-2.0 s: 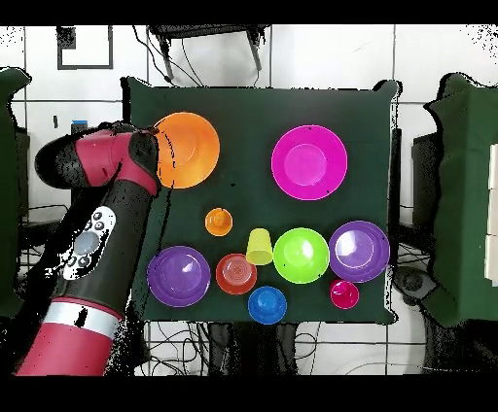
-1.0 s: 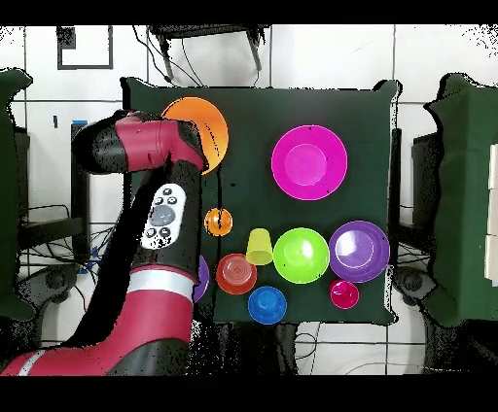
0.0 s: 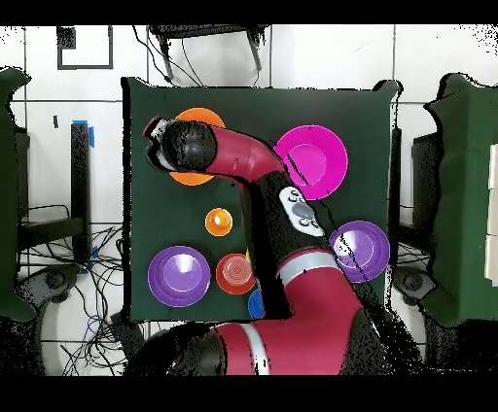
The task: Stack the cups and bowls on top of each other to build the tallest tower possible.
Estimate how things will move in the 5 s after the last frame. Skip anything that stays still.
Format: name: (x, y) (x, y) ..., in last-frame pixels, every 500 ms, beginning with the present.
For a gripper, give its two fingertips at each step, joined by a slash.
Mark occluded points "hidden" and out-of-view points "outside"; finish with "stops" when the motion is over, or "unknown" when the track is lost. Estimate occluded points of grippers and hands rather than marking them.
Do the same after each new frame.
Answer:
large orange bowl: (196, 146) (172, 182) (159, 229) (165, 235) (165, 232) (144, 225) (140, 211) (160, 214) (169, 212) (156, 188) (134, 178)
gripper: (167, 135)/(167, 135) (153, 160)/(153, 160) (139, 213)/(139, 213) (154, 218)/(154, 218) (158, 210)/(158, 210) (129, 205)/(129, 205) (126, 194)/(126, 194) (145, 200)/(145, 200) (156, 201)/(156, 201) (127, 175)/(127, 175) (111, 169)/(111, 169)

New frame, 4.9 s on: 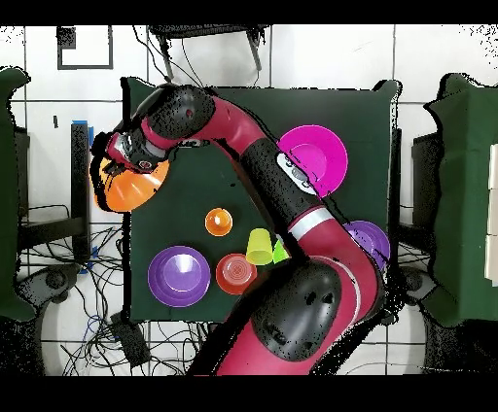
large orange bowl: (133, 179) (136, 174) (131, 181) (124, 201) (127, 204) (134, 195) (150, 187) (148, 191) (140, 205) (131, 221) (130, 230)
large pink bowl: (309, 162) (309, 162) (309, 162) (309, 162) (309, 162) (309, 162) (309, 162) (299, 155) (299, 146) (312, 138) (320, 135)
yellow cup: (259, 246) (259, 246) (259, 246) (259, 246) (259, 246) (259, 246) (259, 246) (259, 246) (259, 246) (255, 249) (249, 253)
red cup: (237, 274) (237, 274) (237, 274) (237, 274) (237, 274) (237, 274) (237, 274) (237, 274) (237, 274) (233, 277) (229, 283)
gripper: (110, 171)/(110, 171) (124, 168)/(124, 168) (122, 179)/(122, 179) (119, 203)/(119, 203) (134, 201)/(134, 201) (147, 185)/(147, 185) (164, 173)/(164, 173) (166, 182)/(166, 182) (156, 199)/(156, 199) (153, 214)/(153, 214) (156, 218)/(156, 218)

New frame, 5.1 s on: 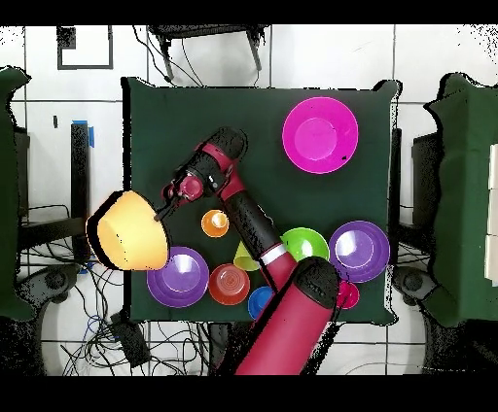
large orange bowl: (131, 231) (124, 229) (119, 224) (124, 211) (131, 207) (136, 208) (138, 204) (145, 197) (157, 190) (169, 190) (171, 191)
large pink bowl: (320, 135) (320, 135) (320, 135) (320, 135) (320, 135) (320, 135) (320, 135) (323, 135) (332, 134) (343, 133) (346, 132)
yellow cup: (248, 253) (244, 255) (250, 259) (263, 264) (268, 267) (268, 267) (268, 267) (268, 267) hidden hidden hidden
gripper: (156, 219)/(156, 219) (151, 217)/(151, 217) (141, 212)/(141, 212) (135, 200)/(135, 200) (148, 199)/(148, 199) (160, 198)/(160, 198) (162, 190)/(162, 190) (169, 179)/(169, 179) (185, 170)/(185, 170) (195, 169)/(203, 173) (196, 168)/(204, 173)

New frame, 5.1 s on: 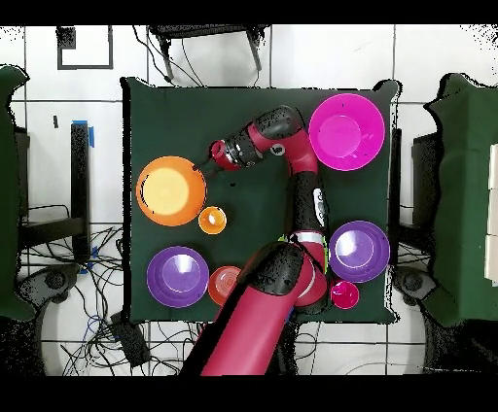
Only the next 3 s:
gripper: (196, 168)/(204, 173) (196, 168)/(204, 173) (195, 168)/(204, 173) (192, 167)/(202, 172) (185, 162)/(197, 164) (180, 154)/(195, 155) (160, 123)/(180, 124)

